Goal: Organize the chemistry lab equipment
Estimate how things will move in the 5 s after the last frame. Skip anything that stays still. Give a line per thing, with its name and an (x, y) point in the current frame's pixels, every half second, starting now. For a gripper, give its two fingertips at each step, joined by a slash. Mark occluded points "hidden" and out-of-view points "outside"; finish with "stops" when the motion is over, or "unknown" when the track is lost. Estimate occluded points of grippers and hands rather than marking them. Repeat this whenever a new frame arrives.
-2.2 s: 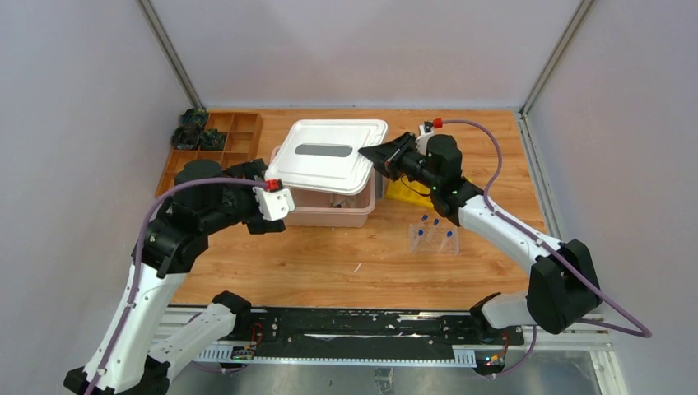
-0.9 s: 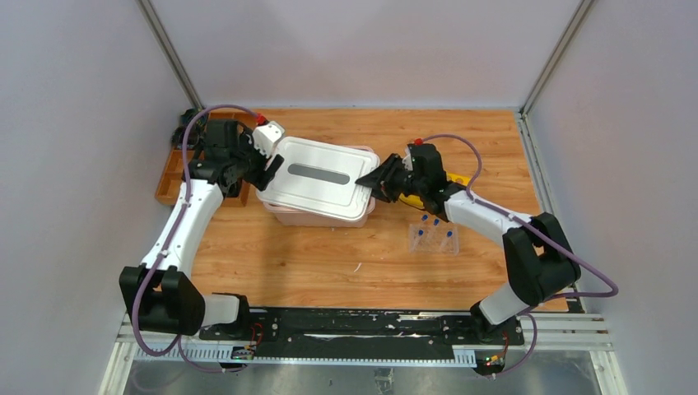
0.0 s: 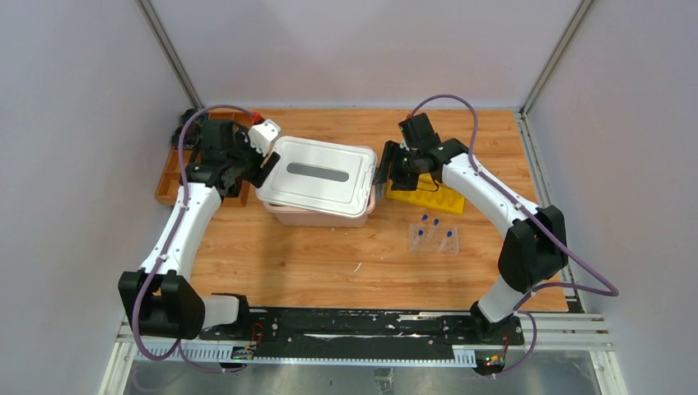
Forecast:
robot's left gripper: (250, 155)/(269, 171) (240, 155)/(259, 168) (246, 166)/(264, 179) (249, 166)/(265, 179) (250, 164)/(268, 176) (253, 169)/(270, 180) (254, 164)/(271, 174) stops
robot's right gripper: (374, 183)/(390, 188) (365, 173)/(382, 176) (367, 175)/(382, 176) (368, 168)/(380, 167) (365, 167)/(376, 166) (362, 163)/(373, 161) (359, 160)/(370, 158) (355, 158)/(382, 154) (362, 176)/(388, 178) (363, 176)/(384, 184) (354, 176)/(369, 187)

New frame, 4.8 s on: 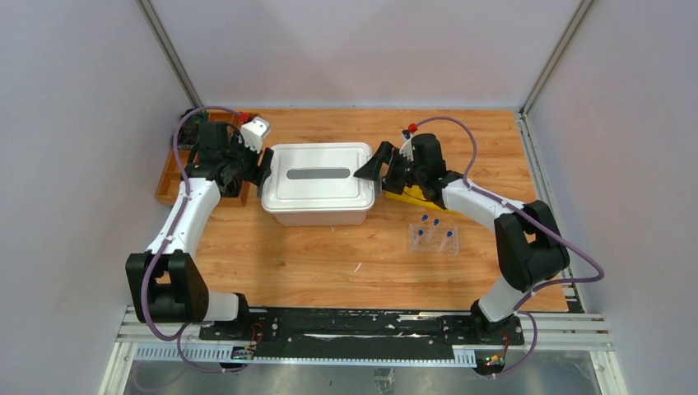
robot's left gripper: (252, 161)/(270, 171) (254, 163)/(272, 174) (253, 163)/(272, 176) (245, 166)/(272, 177) (263, 184)/(283, 186) (265, 181)/(279, 182) (267, 179)/(282, 181) (269, 176)/(280, 178) (270, 175)/(281, 178) (259, 172)/(283, 178) (264, 179)/(283, 176)
robot's right gripper: (355, 174)/(373, 184) (358, 178)/(371, 185) (361, 181)/(372, 183) (365, 181)/(378, 184) stops

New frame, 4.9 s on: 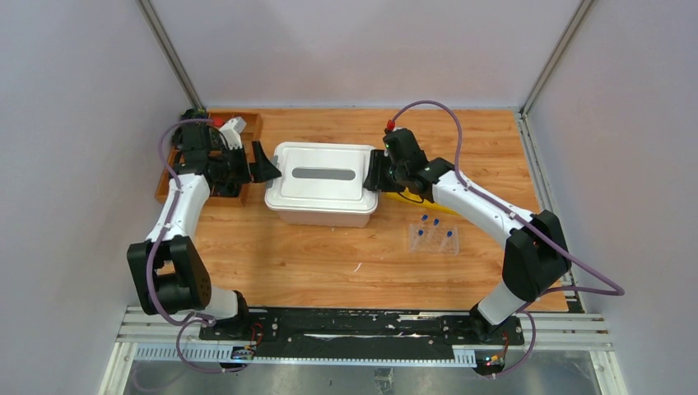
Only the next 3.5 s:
robot's left gripper: (259, 174)/(281, 173) (256, 168)/(278, 168) (223, 173)/(253, 182) (237, 206)/(266, 211) (245, 195)/(272, 201) (246, 193)/(274, 199) (245, 186)/(275, 191) (244, 188)/(273, 192)
robot's right gripper: (365, 186)/(379, 186) (364, 177)/(394, 176) (458, 173)/(492, 182) (491, 210)/(523, 224) (482, 209)/(512, 221) (464, 207)/(495, 211) (463, 200)/(494, 203) (463, 200)/(494, 204)

